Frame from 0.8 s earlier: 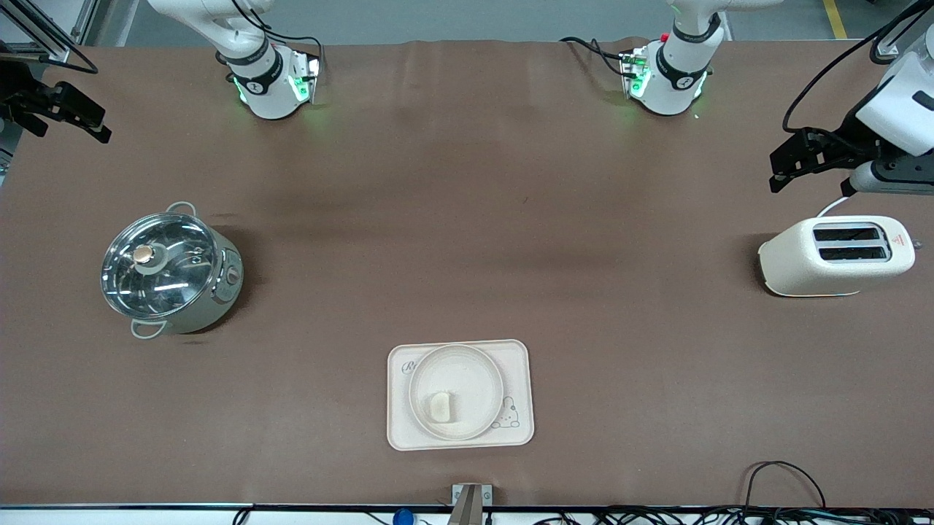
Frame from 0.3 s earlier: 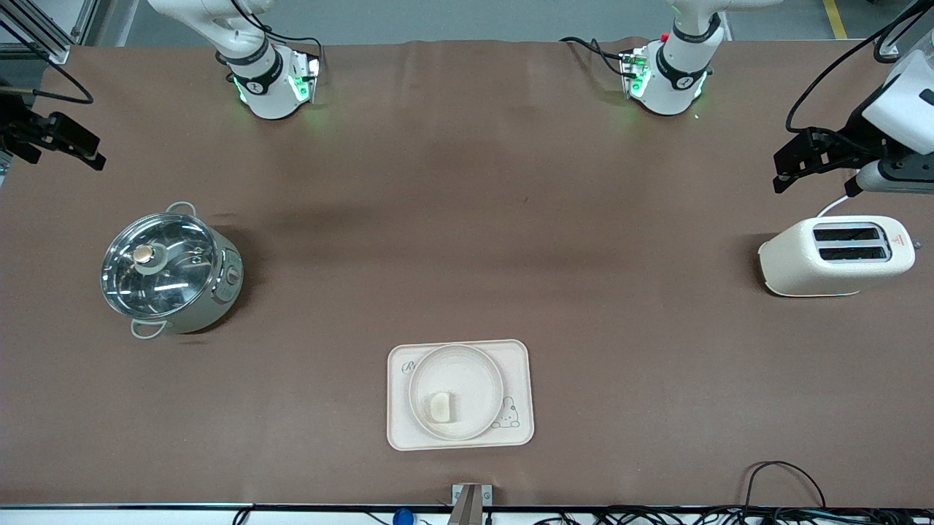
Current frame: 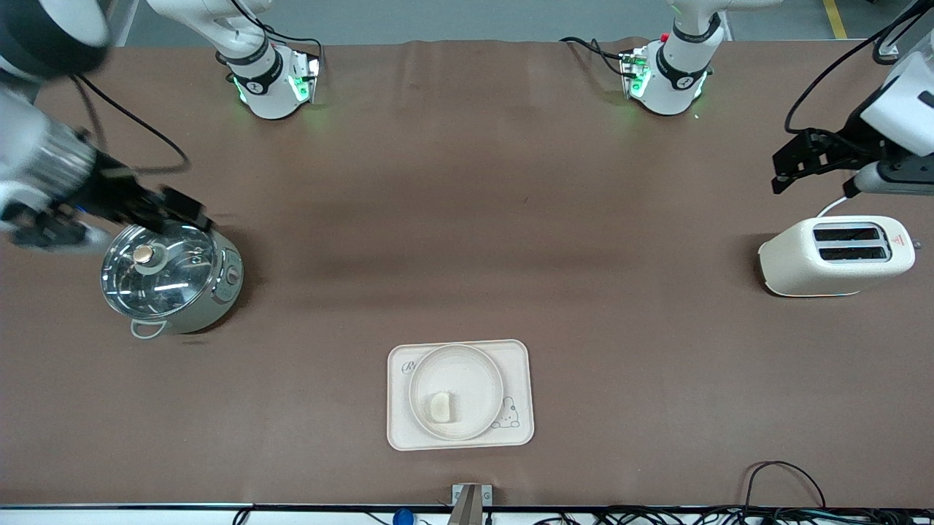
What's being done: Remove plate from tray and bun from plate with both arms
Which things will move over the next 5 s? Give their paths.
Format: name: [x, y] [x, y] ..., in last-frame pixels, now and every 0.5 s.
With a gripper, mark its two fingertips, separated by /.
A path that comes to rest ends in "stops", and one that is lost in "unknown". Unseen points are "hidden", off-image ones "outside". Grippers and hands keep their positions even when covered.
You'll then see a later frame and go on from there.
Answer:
round cream plate: [457, 392] [457, 392] [457, 392] [459, 391] [461, 390] [466, 374] [479, 323] [477, 306] [476, 290] stops
small pale bun: [441, 407] [441, 407] [441, 407] [444, 407] [446, 407] [453, 391] [470, 340] [471, 324] [472, 307] stops
robot's left gripper: [775, 191]/[840, 194] [641, 267]/[693, 266] [592, 315]/[636, 308] [551, 319]/[592, 311] [533, 321]/[573, 311] [524, 319]/[564, 307] [509, 311]/[547, 296] [482, 293]/[521, 278] [469, 301]/[506, 288] [456, 297]/[493, 287] [457, 301]/[491, 292]
robot's right gripper: [162, 228]/[206, 227] [328, 326]/[363, 332] [371, 376]/[403, 387] [399, 384]/[423, 388] [411, 388]/[413, 388] [427, 381]/[429, 380] [435, 326]/[437, 326] [436, 294]/[438, 294] [408, 293]/[431, 290] [238, 264]/[282, 262] [85, 216]/[142, 223]

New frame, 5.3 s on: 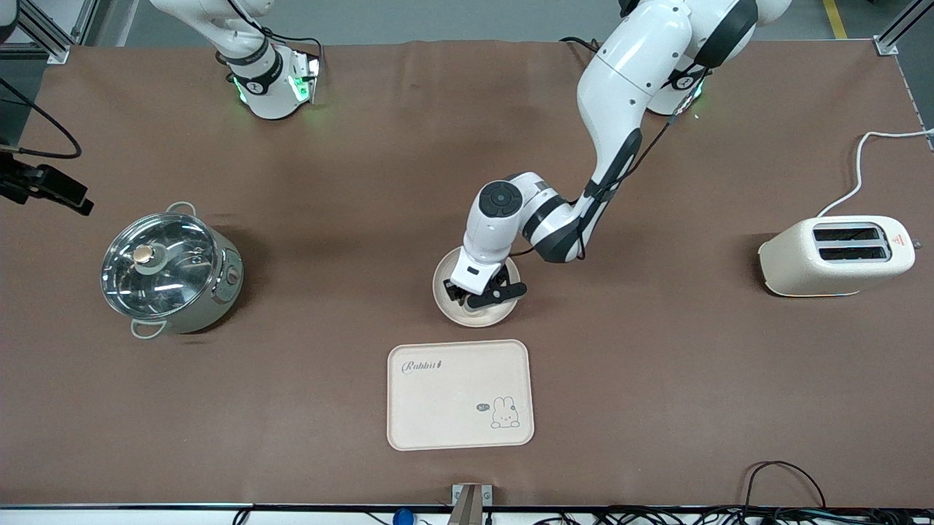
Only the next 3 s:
small pale bun: [473, 302] [509, 316] [618, 348] [628, 351] [617, 349] stops
robot's left gripper: [460, 302]/[478, 296] [507, 314]/[512, 313] [624, 340]/[628, 340] [627, 347]/[644, 347] [686, 322]/[739, 325] [753, 245]/[818, 245] [790, 203]/[854, 201]
robot's right gripper: [27, 198]/[86, 208] [6, 162]/[70, 172] outside/[56, 147] outside/[58, 147] stops

